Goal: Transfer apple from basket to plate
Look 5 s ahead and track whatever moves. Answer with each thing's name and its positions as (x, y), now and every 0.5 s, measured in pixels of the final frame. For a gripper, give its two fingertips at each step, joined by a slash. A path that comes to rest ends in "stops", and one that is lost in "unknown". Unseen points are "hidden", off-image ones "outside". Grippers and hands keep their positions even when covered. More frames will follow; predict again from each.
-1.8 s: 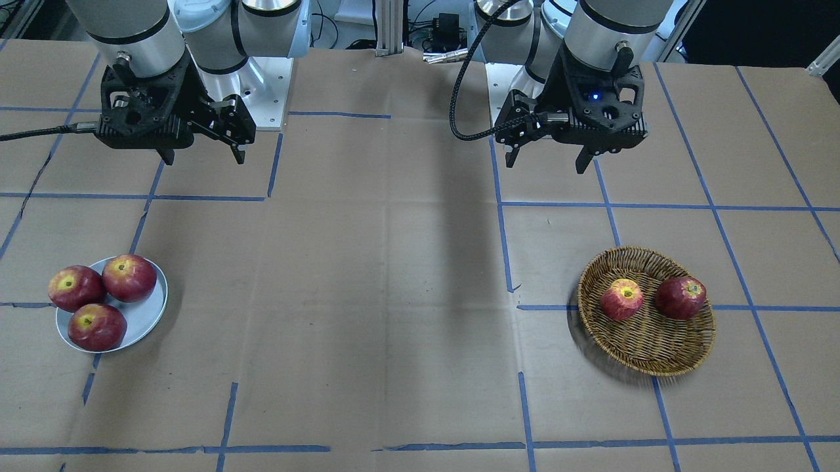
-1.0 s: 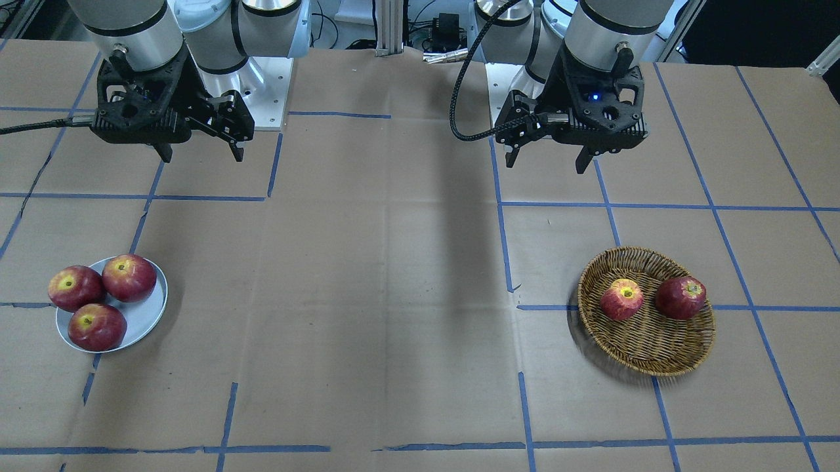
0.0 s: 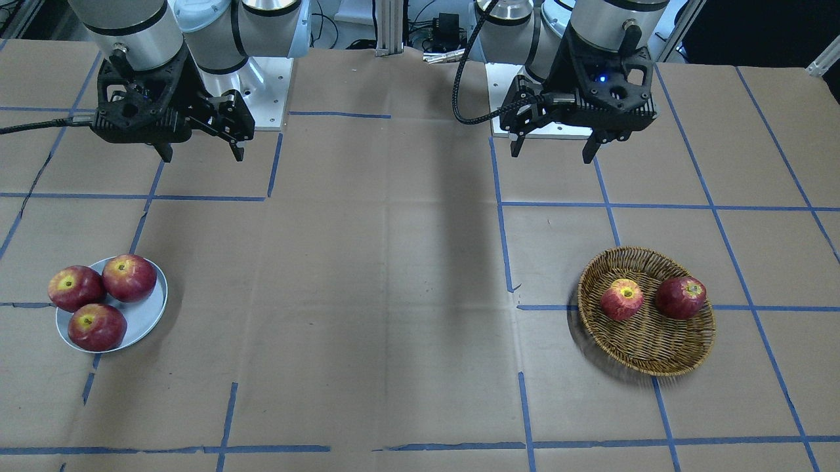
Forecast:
robot's left gripper: (581, 161)/(516, 154) (587, 147)/(520, 141) (597, 163)/(530, 161) (593, 182)/(528, 179) (595, 232)/(537, 219) (622, 263)/(571, 247) (640, 293)/(592, 275) (645, 310)/(598, 290) (638, 312)/(594, 292) (633, 315)/(591, 294) (632, 314)/(605, 301)

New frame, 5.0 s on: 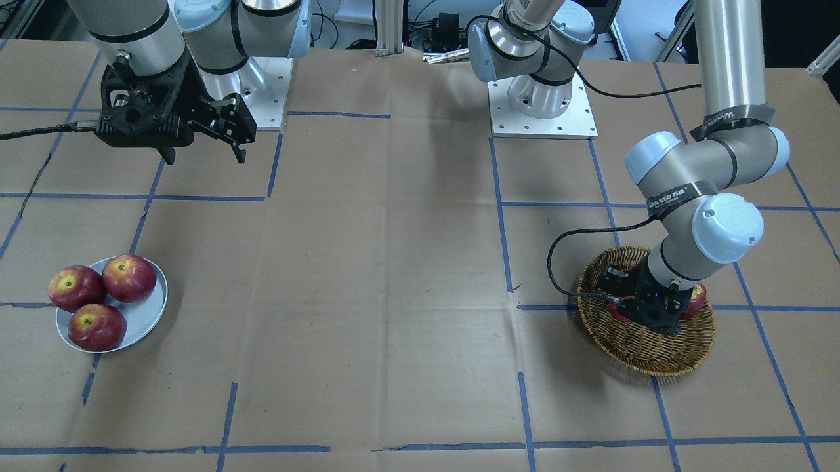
red-yellow apple: (626, 304) (567, 304) (487, 306) (404, 308) (395, 308) stops
robot's left gripper: (633, 314)/(606, 301) (584, 316)/(554, 305) (474, 310)/(444, 303) (414, 318)/(385, 313) (399, 317)/(371, 311) (399, 319)/(373, 313) (401, 317)/(375, 311) (403, 315)/(375, 309) (414, 310)/(368, 300) (460, 285)/(403, 274) (583, 187)/(513, 176)

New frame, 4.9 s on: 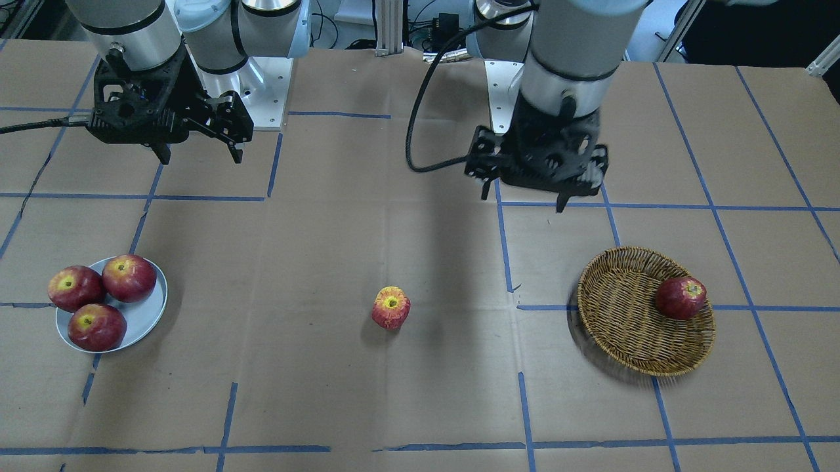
red-yellow apple: (390, 308) (390, 308) (390, 308) (390, 308) (390, 308) (390, 308) (390, 310) (390, 313) (382, 309) (334, 300) (208, 283)
robot's left gripper: (555, 209)/(488, 197) (671, 140)/(599, 133) (666, 125)/(595, 116) (629, 131)/(563, 119) (622, 133)/(556, 120) (616, 134)/(551, 121) stops
robot's right gripper: (237, 159)/(171, 160) (240, 170)/(173, 171) (292, 208)/(226, 208) (373, 262)/(313, 261) (406, 290)/(351, 290) (415, 303)/(364, 307) (410, 306)/(363, 311) (410, 313)/(368, 317) (403, 320)/(373, 322) (372, 301)/(337, 302) (236, 272)/(195, 271)

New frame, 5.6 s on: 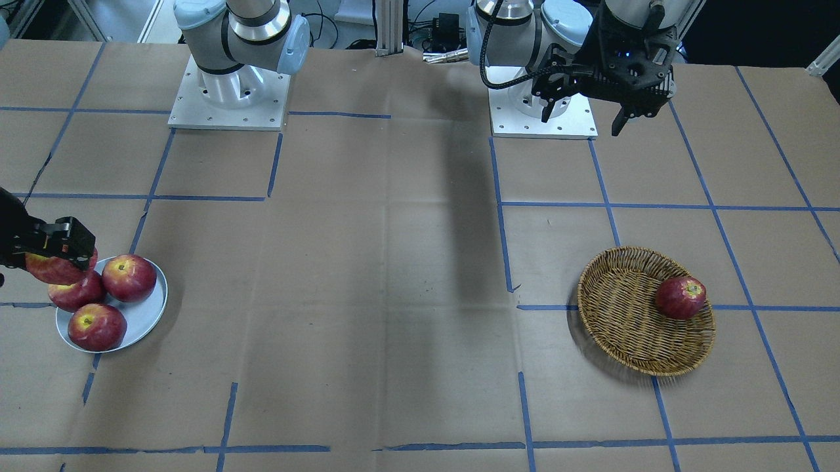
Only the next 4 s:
red-yellow apple: (56, 262) (63, 270) (70, 279) (80, 283) stops
robot's right gripper: (89, 265)/(48, 269) (79, 281)/(42, 287) (95, 287)/(60, 293) (103, 284)/(67, 291) (102, 281)/(44, 291) (84, 263)/(19, 272) (172, 189)/(106, 189) (227, 156)/(162, 155) (230, 154)/(165, 153)

